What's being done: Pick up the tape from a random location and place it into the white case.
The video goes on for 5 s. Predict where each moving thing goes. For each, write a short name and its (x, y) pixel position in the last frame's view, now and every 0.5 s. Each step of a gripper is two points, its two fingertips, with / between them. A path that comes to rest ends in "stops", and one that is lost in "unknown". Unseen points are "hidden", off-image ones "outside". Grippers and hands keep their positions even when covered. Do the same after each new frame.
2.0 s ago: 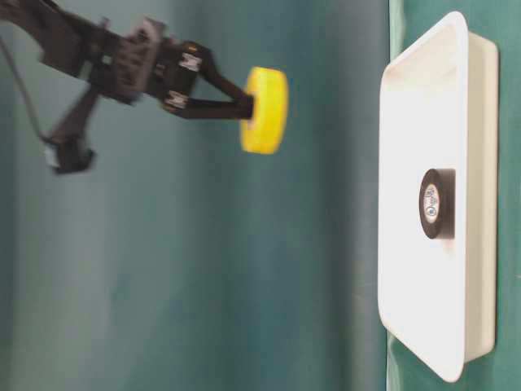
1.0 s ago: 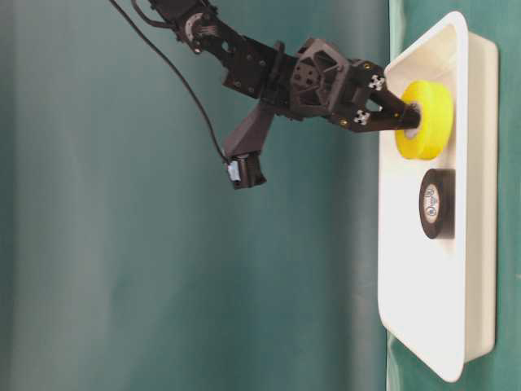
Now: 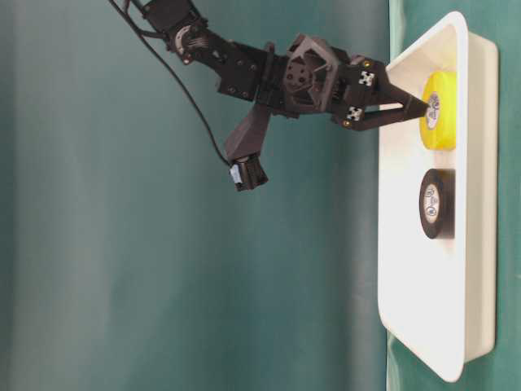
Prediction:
right gripper: (428, 109)/(429, 105) (288, 120)/(290, 115) (284, 154)/(288, 146) (272, 166)/(280, 154) (210, 79)/(222, 58) outside outside outside outside outside outside

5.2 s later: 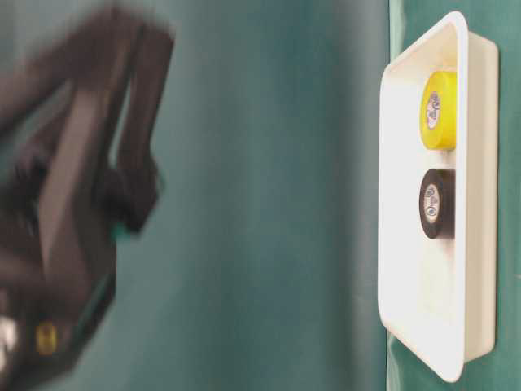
left gripper: (122, 8)/(165, 29) (114, 0)/(167, 0) outside outside outside outside outside outside outside outside outside

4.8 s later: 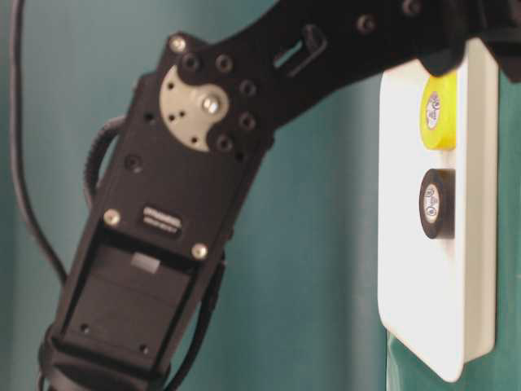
red tape roll: hidden hidden hidden hidden (86, 0) (93, 0) (92, 0) (137, 35) (206, 98) (215, 158) (225, 218)
left gripper: outside outside outside outside outside outside outside outside (208, 110)/(205, 98) (218, 168)/(215, 158) (227, 226)/(225, 217)

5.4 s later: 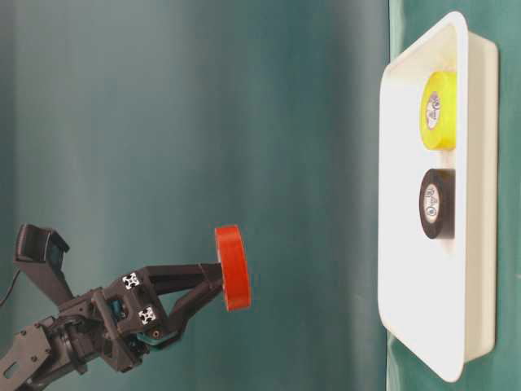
red tape roll: (233, 268) (233, 268) (260, 275) (405, 293) (424, 291) (441, 288) stops
left gripper: (235, 275)/(234, 266) (235, 275)/(234, 266) (261, 283)/(259, 274) (408, 299)/(408, 291) (421, 295)/(419, 288) (432, 290)/(429, 284) (366, 280)/(363, 273) (282, 273)/(278, 266) (276, 249)/(269, 239) (262, 258)/(253, 243) (226, 329)/(218, 304)

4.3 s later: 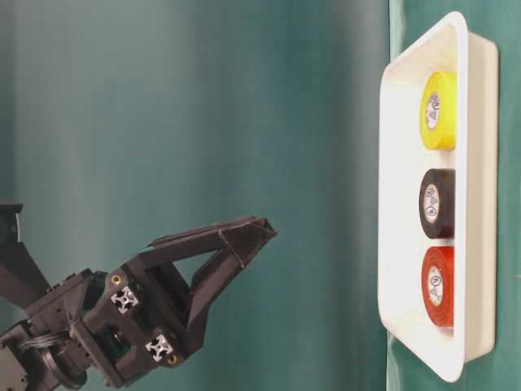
right gripper: outside outside outside outside (223, 46)/(239, 13) (223, 47)/(239, 16) (221, 47)/(235, 23) (217, 32)/(230, 6) (222, 30)/(237, 3) (225, 26)/(236, 0) (223, 30)/(233, 0)
left gripper: (275, 233)/(265, 221) (239, 303)/(231, 282) (203, 374)/(196, 343) (210, 389)/(198, 371) (209, 389)/(198, 385) (210, 389)/(199, 389) stops

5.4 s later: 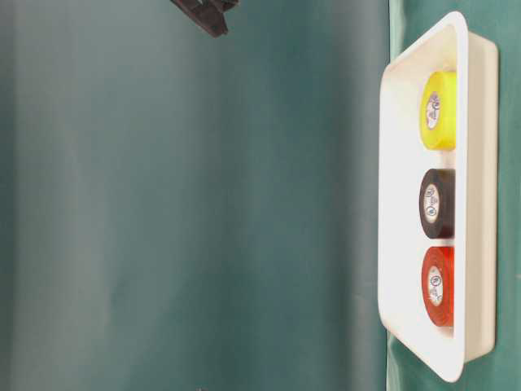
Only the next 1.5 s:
right gripper: (223, 34)/(236, 4) (223, 24)/(234, 0) (223, 25)/(235, 0) (233, 44)/(247, 13)
left gripper: (210, 389)/(200, 389) outside outside (223, 389)/(218, 366)

